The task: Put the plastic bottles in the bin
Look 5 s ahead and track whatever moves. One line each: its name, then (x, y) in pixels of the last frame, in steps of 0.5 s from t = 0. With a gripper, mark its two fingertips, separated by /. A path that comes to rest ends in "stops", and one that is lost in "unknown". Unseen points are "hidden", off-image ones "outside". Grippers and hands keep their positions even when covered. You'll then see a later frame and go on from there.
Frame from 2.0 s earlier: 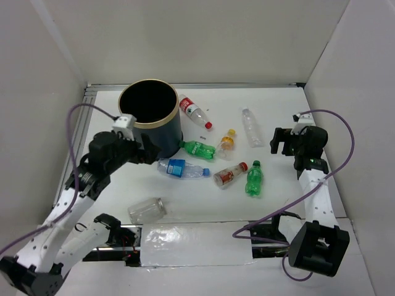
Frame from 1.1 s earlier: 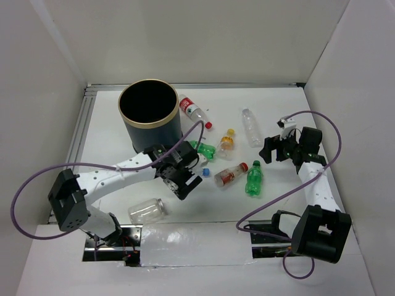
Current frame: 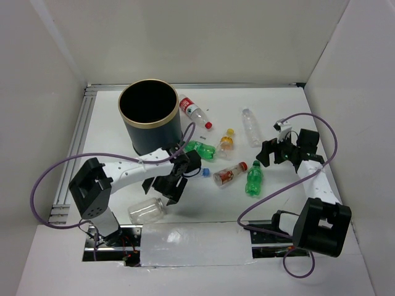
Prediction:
wide clear plastic jar: (147, 211) (147, 211) (146, 211) (141, 213) (181, 179) (161, 105) (146, 102) (151, 108) hidden hidden hidden
small red-capped bottle: (230, 175) (230, 175) (230, 175) (230, 175) (230, 175) (230, 175) (230, 175) (231, 176) (229, 162) (204, 106) (167, 113)
robot's left gripper: (147, 193)/(167, 204) (140, 200)/(160, 211) (143, 204)/(161, 215) (138, 207)/(155, 219) (176, 171)/(196, 180) (159, 94)/(181, 94) (133, 94)/(153, 88) (130, 96)/(154, 93) (164, 157)/(184, 158) (156, 186)/(167, 171) (162, 181)/(164, 163)
robot's right gripper: (257, 157)/(273, 149) (257, 157)/(272, 150) (257, 157)/(272, 149) (257, 157)/(272, 149) (258, 158)/(269, 151) (257, 159)/(267, 152) (241, 182)/(243, 163) (231, 185)/(228, 165) (229, 177)/(227, 168) (193, 95)/(194, 83) (144, 109)/(143, 87)

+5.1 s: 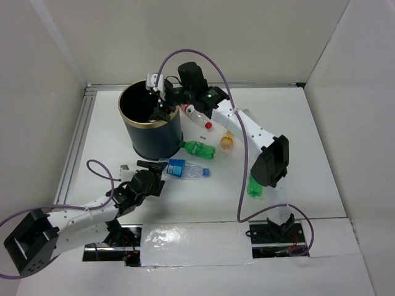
small red-capped bottle: (158, 115) hidden (151, 120) hidden hidden hidden hidden hidden hidden hidden hidden
blue-label water bottle: (183, 169) (183, 169) (192, 168) (157, 105) (147, 99) (152, 114) (144, 119) stops
yellow-capped orange-label bottle: (226, 144) (226, 144) (226, 144) (226, 144) (224, 148) (223, 154) (228, 151) (215, 132) (165, 88) (155, 108) (156, 118)
clear unlabelled bottle: (251, 127) (251, 127) (251, 127) (251, 126) (251, 124) (251, 118) (253, 110) (250, 111) stops
robot's left gripper: (163, 180)/(166, 163) (173, 172)/(174, 161) (184, 163)/(184, 163) (161, 93)/(161, 93) (120, 89)/(133, 84) (139, 103)/(161, 101) (180, 168)/(199, 170) (183, 179)/(200, 180) (187, 192)/(203, 199) (183, 194)/(199, 200) (180, 195)/(196, 202)
robot's right gripper: (150, 116)/(151, 94) (211, 123)/(218, 102) (236, 141)/(248, 131) (231, 137)/(243, 137) (228, 141)/(240, 145) (219, 140)/(229, 143) (221, 148)/(227, 149) (226, 105)/(231, 103) (158, 79)/(160, 69) (175, 80)/(183, 63) (242, 101)/(250, 84)

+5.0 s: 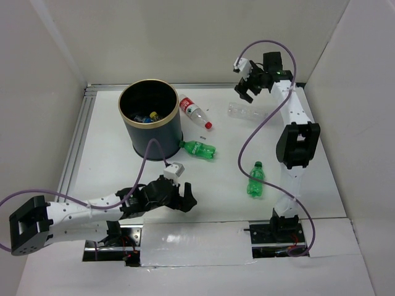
clear unlabelled bottle: (249, 112) (248, 112) (246, 112) (203, 76) (150, 68) (137, 114) (137, 116) (137, 116) hidden hidden hidden
green soda bottle: (256, 180) (256, 180) (256, 180) (256, 180) (256, 180) (256, 180) (257, 180) (250, 164) (211, 113) (158, 87) (151, 100)
robot's left gripper: (180, 195)/(196, 201) (179, 199)/(196, 205) (178, 197)/(195, 203) (175, 197)/(191, 203) (176, 194)/(192, 201) (211, 178)/(227, 186) (242, 176)/(259, 183) (248, 185)/(261, 190) (219, 148)/(233, 154) (152, 105)/(169, 102) (132, 107)/(154, 101)
robot's right gripper: (240, 98)/(249, 81) (244, 117)/(248, 101) (245, 117)/(246, 112) (200, 68)/(204, 56) (141, 83)/(144, 71) (188, 55)/(189, 54) (276, 120)/(290, 121) (273, 130)/(286, 129) (279, 128)/(293, 128) (237, 139)/(247, 128) (207, 151)/(215, 136)

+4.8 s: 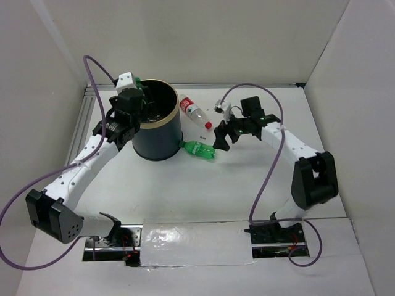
green soda bottle: (143, 94) (162, 108) (164, 110) stops
green labelled soda bottle: (199, 149) (199, 149) (204, 127) (170, 98) (142, 100) (139, 110) stops
clear red-label bottle: (195, 112) (195, 112) (195, 112) (195, 112) (195, 112) (195, 112) (195, 111) (197, 102) (161, 95) (145, 94) (157, 101)
robot's left gripper: (132, 110)/(153, 104) (120, 114)/(142, 110) (137, 169)/(155, 167) (146, 174)/(163, 173) (146, 172)/(162, 171) (148, 175)/(164, 174) (151, 176)/(167, 174) (152, 176)/(169, 174) (154, 176)/(170, 175) (153, 175)/(168, 175) (158, 176)/(174, 177)
robot's right gripper: (213, 146)/(222, 132) (196, 156)/(203, 141) (208, 152)/(211, 144) (172, 86)/(176, 73) (158, 90)/(167, 75) (195, 89)/(205, 79) (193, 119)/(202, 109) (205, 101)/(210, 97) (160, 71)/(164, 62) (141, 98)/(150, 81) (222, 84)/(244, 74)

